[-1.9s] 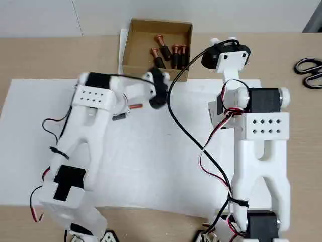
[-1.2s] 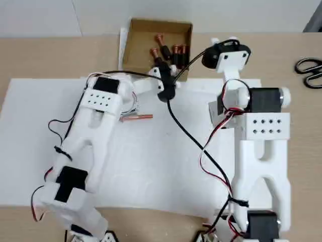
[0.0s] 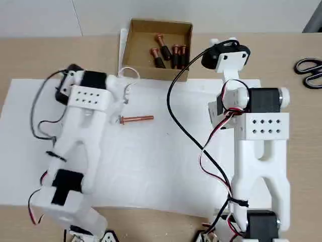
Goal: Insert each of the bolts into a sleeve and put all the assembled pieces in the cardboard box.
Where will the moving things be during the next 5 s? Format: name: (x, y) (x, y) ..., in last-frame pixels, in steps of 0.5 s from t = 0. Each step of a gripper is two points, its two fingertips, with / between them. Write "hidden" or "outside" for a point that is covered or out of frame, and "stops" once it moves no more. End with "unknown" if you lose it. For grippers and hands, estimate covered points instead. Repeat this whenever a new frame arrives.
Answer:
copper bolt: (136, 119) (135, 121) (135, 122) (134, 126) (122, 112) (105, 124) (102, 141) (102, 147) (101, 148) (107, 130) (115, 103)
left gripper: (112, 116)/(120, 103) (115, 119)/(121, 109) (119, 122)/(122, 114) (121, 126)/(123, 119) (112, 105)/(117, 101) (99, 111)/(106, 110) (94, 128)/(101, 126) (94, 137)/(102, 134) (93, 139)/(101, 136) (99, 120)/(106, 117) (107, 91)/(114, 89)
right gripper: (215, 113)/(225, 113) (215, 114)/(225, 114) (214, 114)/(225, 114) (214, 115)/(224, 115) (214, 115)/(224, 115) (214, 115)/(224, 115) (214, 115)/(224, 115) (214, 115)/(224, 115) (215, 115)/(225, 115) (219, 114)/(230, 113) (228, 118)/(242, 116)

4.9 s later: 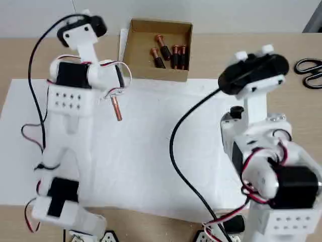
copper bolt: (114, 103) (116, 103) (117, 104) (138, 106) (157, 101) (163, 86) (165, 94) (171, 108) (175, 117) (175, 124) (174, 129)
black sleeve: (236, 113) hidden hidden hidden hidden hidden (177, 138) (179, 138) hidden hidden hidden
left gripper: (106, 91)/(114, 89) (108, 90)/(116, 88) (109, 89)/(117, 88) (132, 90)/(141, 89) (152, 86)/(161, 86) (155, 72)/(165, 71) (158, 83)/(169, 82) (167, 98)/(177, 98) (171, 107)/(182, 107) (170, 115)/(181, 116) (170, 120)/(180, 122)
right gripper: (229, 114)/(243, 112) (223, 134)/(238, 131) (218, 145)/(232, 141) (207, 132)/(220, 130) (193, 136)/(205, 133) (186, 138)/(198, 134) (174, 138)/(186, 134) (172, 138)/(185, 135) stops

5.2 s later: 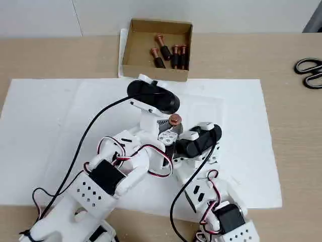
copper bolt: (174, 130) (172, 132) (175, 138) (174, 139) (177, 142) (189, 127) hidden hidden hidden hidden (168, 59)
assembled bolt and sleeve: (158, 59) (158, 59) (158, 59) (158, 59) (158, 59) (158, 59) (158, 59) (158, 59) (158, 59) (148, 59) (146, 59)
assembled bolt and sleeve: (164, 48) (164, 48) (164, 48) (164, 48) (164, 48) (164, 48) (164, 48) (164, 48) (163, 48) (156, 49) (152, 49)
left gripper: (170, 122)/(180, 124) (167, 124)/(177, 127) (168, 133)/(178, 136) (164, 134)/(178, 141) (148, 133)/(172, 136) (99, 124)/(129, 125) (90, 123)/(120, 123) (90, 123)/(120, 123) (90, 123)/(120, 123) (90, 123)/(120, 123) (77, 115)/(112, 119)
right gripper: (171, 139)/(183, 136) (168, 140)/(180, 137) (169, 140)/(181, 137) (169, 141)/(181, 137) (170, 141)/(182, 137) (181, 124)/(193, 122) (178, 60)/(190, 57) (167, 41)/(177, 38) (164, 50)/(174, 47) (169, 48)/(194, 44) (183, 10)/(214, 5)

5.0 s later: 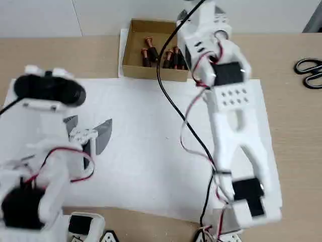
left gripper: (77, 115)/(112, 119) (79, 110)/(111, 113) (82, 107)/(114, 109) (86, 113)/(117, 115) (91, 123)/(120, 126) (97, 134)/(123, 136) (99, 138)/(124, 140) stops
right gripper: (183, 10)/(214, 5) (217, 60)/(267, 50) (217, 102)/(262, 96) (211, 114)/(247, 111) (211, 125)/(244, 123) (212, 136)/(240, 135) (212, 141)/(238, 140) stops

